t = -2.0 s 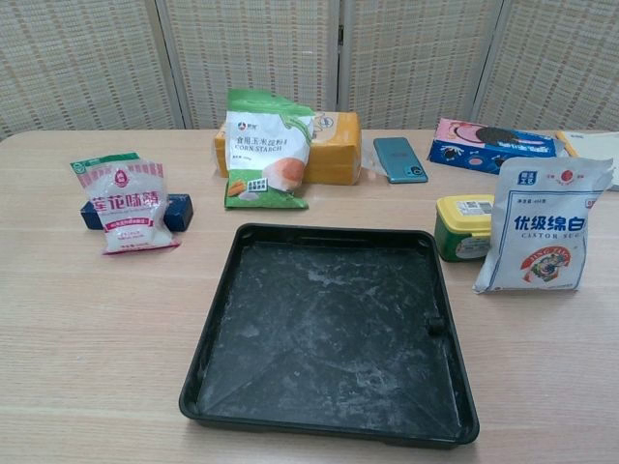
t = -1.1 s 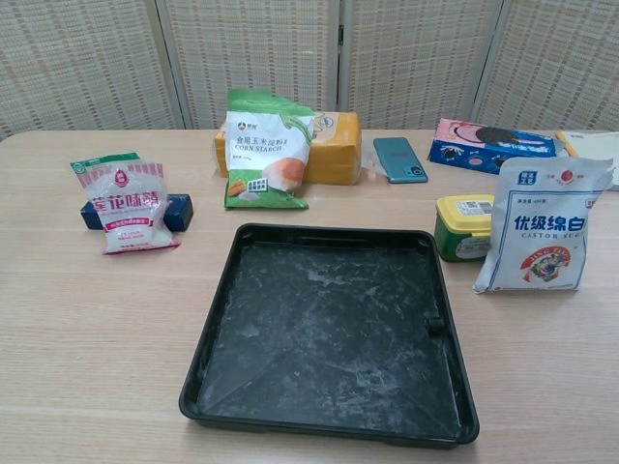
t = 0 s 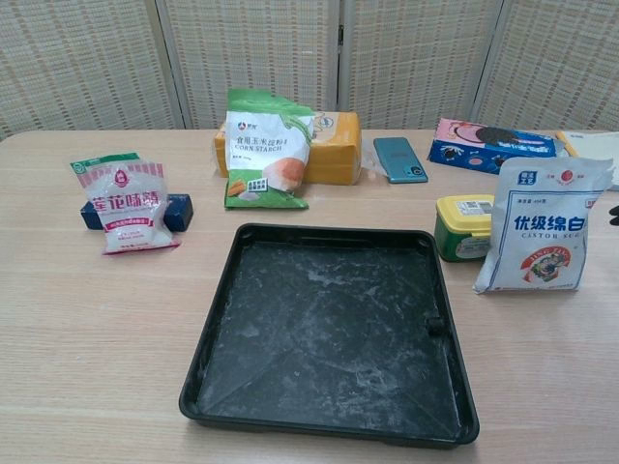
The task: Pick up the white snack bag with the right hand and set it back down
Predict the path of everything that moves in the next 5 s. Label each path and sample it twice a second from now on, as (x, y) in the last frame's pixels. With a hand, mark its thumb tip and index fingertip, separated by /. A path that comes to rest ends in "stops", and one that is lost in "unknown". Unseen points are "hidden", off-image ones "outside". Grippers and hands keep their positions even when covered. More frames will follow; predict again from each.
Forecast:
white castor sugar bag: (542, 226) (542, 226) (557, 261) (567, 348) (566, 348) (566, 348) (566, 348) (547, 341) (527, 327) (506, 304) (506, 304)
five-fingered robot hand: (617, 282)/(610, 222) (616, 276)/(574, 224) (617, 314)/(589, 251) (617, 352)/(575, 280) (617, 345)/(592, 271) (617, 334)/(582, 249) (617, 360)/(561, 274) (605, 366)/(519, 276) (568, 362)/(484, 273) (531, 347)/(458, 265) (586, 357)/(501, 272)

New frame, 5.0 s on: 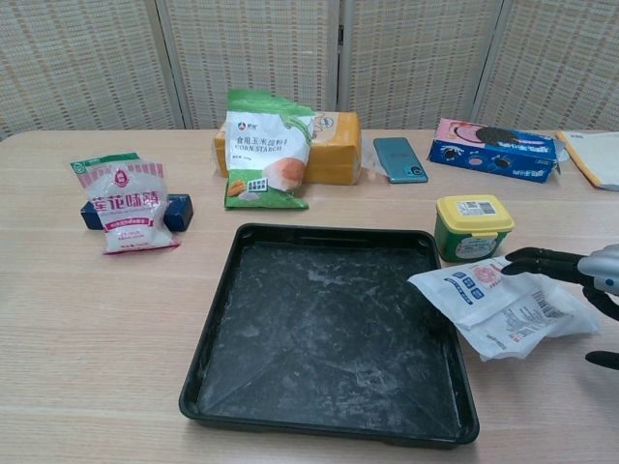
white castor sugar bag: (506, 304) (506, 304) (505, 304) (501, 302) (500, 299) (507, 291) (527, 276) (538, 265) (533, 222) (462, 226) (451, 229)
five-fingered robot hand: (586, 357)/(501, 272) (575, 335)/(499, 257) (563, 329)/(493, 255) (549, 329)/(484, 256) (542, 328)/(482, 255) (540, 317)/(493, 255) (555, 303)/(519, 244) (570, 294)/(531, 233) (586, 249)/(534, 182) (515, 239)/(469, 186) (504, 236)/(457, 182)

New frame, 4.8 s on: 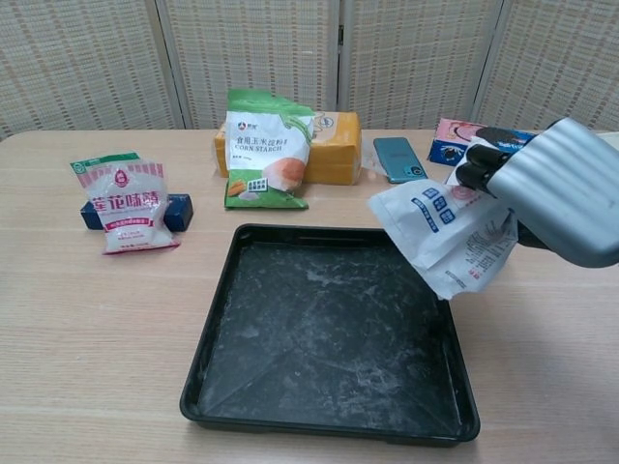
white castor sugar bag: (454, 227) (446, 231) (453, 227) (470, 215) (522, 215) (588, 244) (617, 269) (617, 280) (617, 286) (614, 288) (607, 287)
five-fingered robot hand: (507, 235)/(461, 182) (500, 237)/(451, 183) (504, 233)/(458, 181) (518, 238)/(484, 181) (558, 248)/(533, 187) (617, 278)/(613, 215) outside outside outside outside outside

